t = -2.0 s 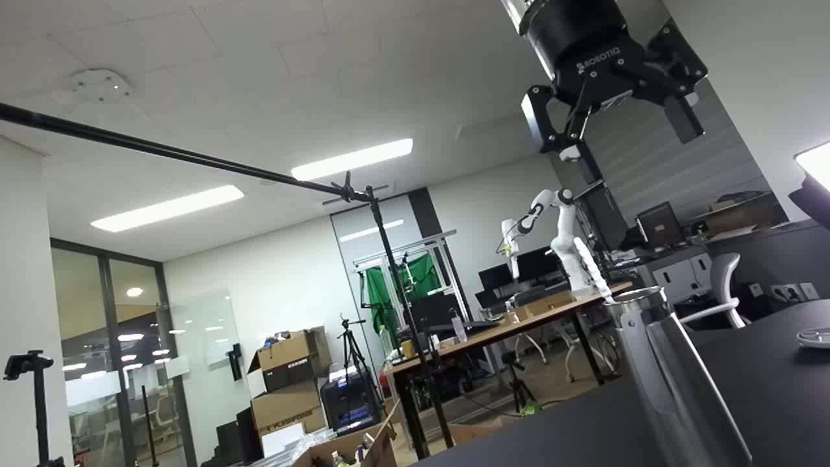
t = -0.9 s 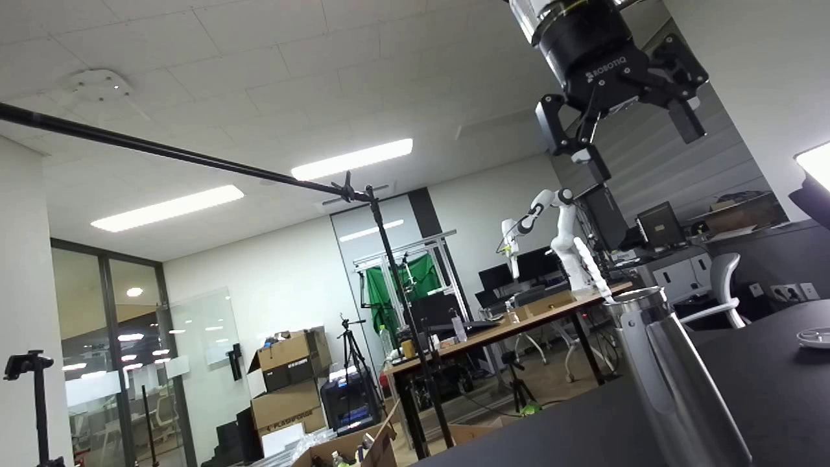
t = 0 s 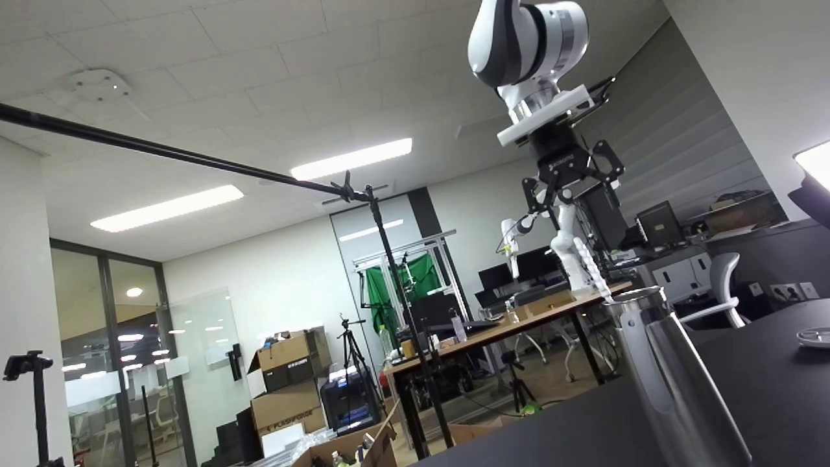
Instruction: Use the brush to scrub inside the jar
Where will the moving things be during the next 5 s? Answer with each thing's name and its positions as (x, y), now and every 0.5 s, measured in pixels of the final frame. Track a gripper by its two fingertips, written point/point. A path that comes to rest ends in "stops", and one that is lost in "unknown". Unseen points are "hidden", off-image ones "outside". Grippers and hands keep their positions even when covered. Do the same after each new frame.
white bottle brush with blue head: (626, 344) (626, 344) (622, 342) (615, 319) (607, 295) (621, 316) (622, 323) (617, 312) (626, 325) (620, 305) (603, 263)
stainless steel jar: (677, 385) (677, 385) (674, 385) (666, 383) (657, 380) (654, 376) (647, 374) stops
gripper: (617, 207)/(563, 228) (603, 251)/(555, 267) (591, 264)/(568, 272) (557, 237)/(549, 240) (556, 193)/(547, 197) (603, 237)/(593, 240) (595, 251)/(586, 254) (588, 200)/(579, 203) (623, 242)/(613, 245) (606, 229)/(596, 233) (591, 178)/(582, 181)

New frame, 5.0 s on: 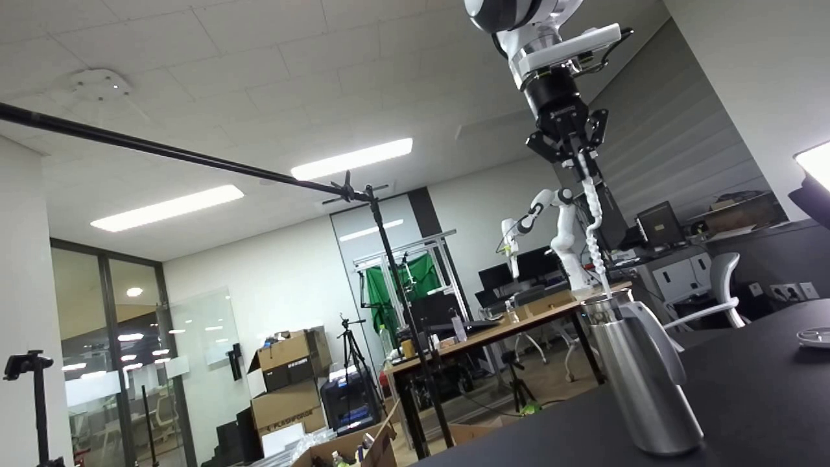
white bottle brush with blue head: (603, 263) (629, 313) (628, 335) (609, 304) (602, 287) (599, 279) (597, 269) (611, 304) (618, 322) (594, 267) (586, 247)
gripper: (591, 178)/(582, 181) (623, 232)/(615, 234) (606, 253)/(598, 256) (582, 214)/(574, 217) (598, 241)/(591, 244) (598, 244)/(591, 248) (572, 178)/(565, 182) (600, 230)/(592, 233) (593, 242)/(585, 246) (568, 182)/(561, 186) (560, 163)/(553, 167)

